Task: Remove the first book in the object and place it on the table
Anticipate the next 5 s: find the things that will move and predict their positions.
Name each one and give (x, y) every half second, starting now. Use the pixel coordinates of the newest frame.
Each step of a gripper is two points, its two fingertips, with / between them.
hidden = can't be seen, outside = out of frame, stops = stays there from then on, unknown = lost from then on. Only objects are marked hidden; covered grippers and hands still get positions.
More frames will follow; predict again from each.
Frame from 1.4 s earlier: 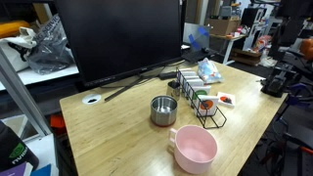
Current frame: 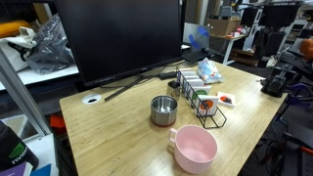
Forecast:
small white book with orange circle: (206, 106) (206, 106) (206, 106) (206, 106) (206, 106) (206, 106) (206, 106) (206, 105) (205, 101) (205, 92) (215, 94)
gripper: (255, 59)/(260, 67) (253, 59)/(259, 67) (240, 70)/(245, 80) (229, 81)/(234, 92) (227, 83)/(232, 93) (212, 89)/(216, 100) (203, 92)/(205, 103) (201, 97)/(203, 105) (201, 100)/(201, 101) (202, 89)/(202, 90) (208, 74)/(208, 76)

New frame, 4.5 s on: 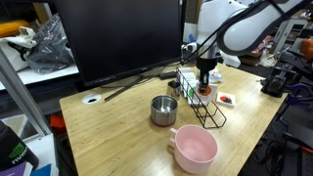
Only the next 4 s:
small white book with orange circle: (204, 92) (214, 94) (225, 95) (229, 100) (230, 107) (231, 110) stops
gripper: (201, 90)/(202, 91) (208, 75)/(207, 76) (223, 83)/(222, 84) (228, 102)/(227, 103) (228, 105)/(227, 107) (230, 103)/(225, 108) (231, 100)/(223, 107) stops

